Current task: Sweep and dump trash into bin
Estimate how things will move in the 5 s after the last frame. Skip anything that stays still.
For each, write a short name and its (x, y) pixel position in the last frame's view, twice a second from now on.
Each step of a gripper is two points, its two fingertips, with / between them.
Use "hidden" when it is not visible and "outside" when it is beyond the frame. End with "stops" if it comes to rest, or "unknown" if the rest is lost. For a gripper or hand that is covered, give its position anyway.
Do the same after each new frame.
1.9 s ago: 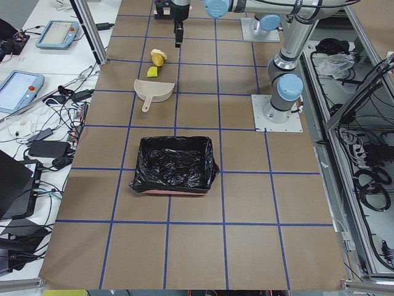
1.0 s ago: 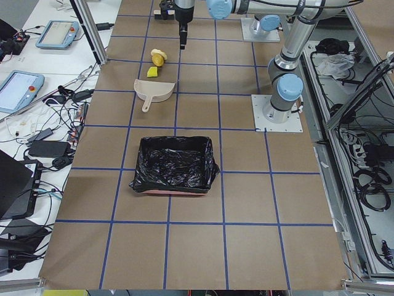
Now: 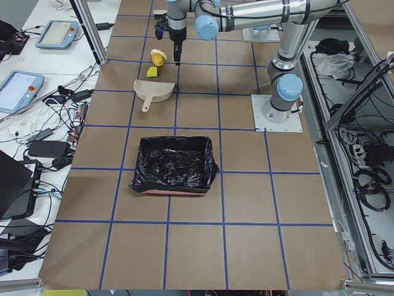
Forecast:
hand brush with black bristles: (168, 14) (168, 14) (168, 14) (168, 14) (167, 13) (166, 12) (164, 11) (159, 14) (155, 19) (156, 25) (158, 31)
robot's left gripper: (178, 65)/(179, 53) (175, 81)/(177, 69) (165, 88)/(173, 78) (155, 95)/(168, 86) (145, 97)/(161, 94) (143, 100)/(158, 100) (143, 102)/(158, 102) (145, 103)/(153, 103) stops
robot's right gripper: outside outside (178, 11)/(180, 4) (181, 15)/(183, 9) (184, 15)/(185, 13) (182, 11)/(183, 9) (180, 11)/(180, 10) (175, 13)/(175, 12) (173, 19)/(173, 18) (174, 25)/(175, 23) (176, 33)/(176, 30)

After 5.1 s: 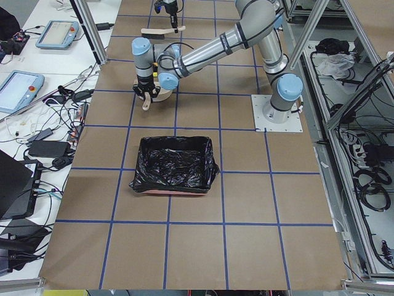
hand brush with black bristles: (158, 33) (160, 39) (163, 45) (163, 48) (163, 50) (163, 54) (164, 57) hidden hidden hidden hidden
orange-yellow potato-like lump: (158, 60) (158, 60) (158, 60) (157, 62) (157, 65) (157, 69) (156, 73) (156, 78) (156, 81) stops
robot's right gripper: (177, 34)/(177, 32) (177, 41)/(177, 38) (178, 46)/(178, 44) (178, 52)/(178, 49) (178, 56)/(178, 54) (179, 63)/(179, 61) (181, 68)/(182, 65) (181, 73)/(183, 71) (181, 77)/(182, 75) (181, 78)/(182, 76) (180, 72)/(181, 70)

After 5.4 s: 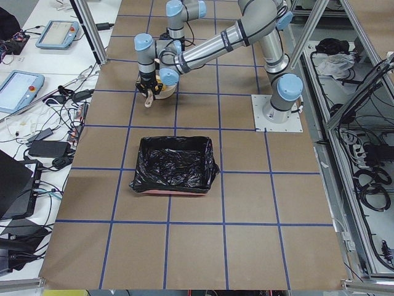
beige dustpan: (156, 88) (153, 85) (151, 85) (158, 104) (166, 123) (174, 143) (174, 161) (174, 165) (174, 162) (174, 158) (168, 139)
hand brush with black bristles: (165, 60) (161, 33) (155, 9) (158, 9) (161, 9) (164, 9) (165, 11) stops
yellow-green sponge: (147, 83) (141, 79) (138, 78) (144, 98) (150, 117) (156, 136) (154, 152) hidden hidden hidden hidden
orange-yellow potato-like lump: (156, 82) (155, 80) (155, 80) (163, 99) (171, 119) (179, 138) (176, 156) hidden hidden hidden hidden
pale yellow curved bread piece: (159, 78) (158, 76) (158, 76) (166, 95) (174, 114) (182, 133) (180, 152) hidden hidden hidden hidden
robot's left gripper: (148, 98)/(154, 99) (147, 97)/(152, 98) (147, 97)/(153, 98) (155, 110)/(162, 110) (166, 138)/(173, 138) (166, 162)/(174, 163) (159, 181)/(167, 183) (156, 174)/(165, 175) (158, 171)/(167, 172) (160, 168)/(169, 168) (156, 149)/(165, 150)
robot's right gripper: (179, 62)/(180, 59) (176, 34)/(177, 32) (174, 10)/(174, 7) (176, 4)/(176, 2) (179, 8)/(179, 6) (180, 11)/(180, 9) (181, 12)/(181, 11) (182, 13)/(182, 12) (181, 14)/(182, 10) (180, 9)/(181, 3) (178, 5)/outside

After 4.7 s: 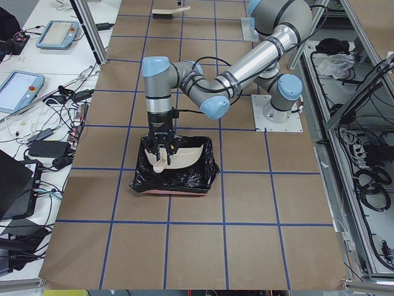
beige dustpan: (174, 157) (164, 129) (155, 101) (149, 89) (149, 90) (150, 90) (150, 91) (151, 91) stops
robot's left gripper: (160, 165)/(169, 165) (151, 134)/(159, 135) (144, 103)/(151, 103) (142, 101)/(149, 102) (142, 103)/(148, 103) (143, 102)/(149, 102) (143, 103)/(149, 104) (143, 104)/(149, 105) (144, 105)/(150, 105) (146, 106)/(152, 106) (142, 102)/(153, 101)
robot's right gripper: (179, 7)/(180, 0) (180, 3)/outside outside stops

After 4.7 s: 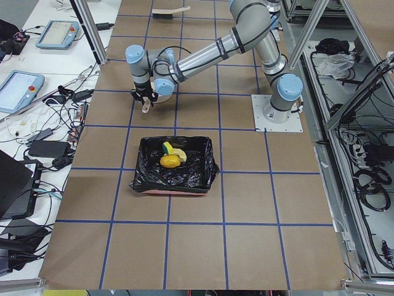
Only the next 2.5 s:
robot's left gripper: (145, 105)/(152, 105) (142, 96)/(152, 95) (147, 73)/(158, 69) (153, 52)/(165, 41) (171, 54)/(175, 41) (179, 55)/(178, 41)

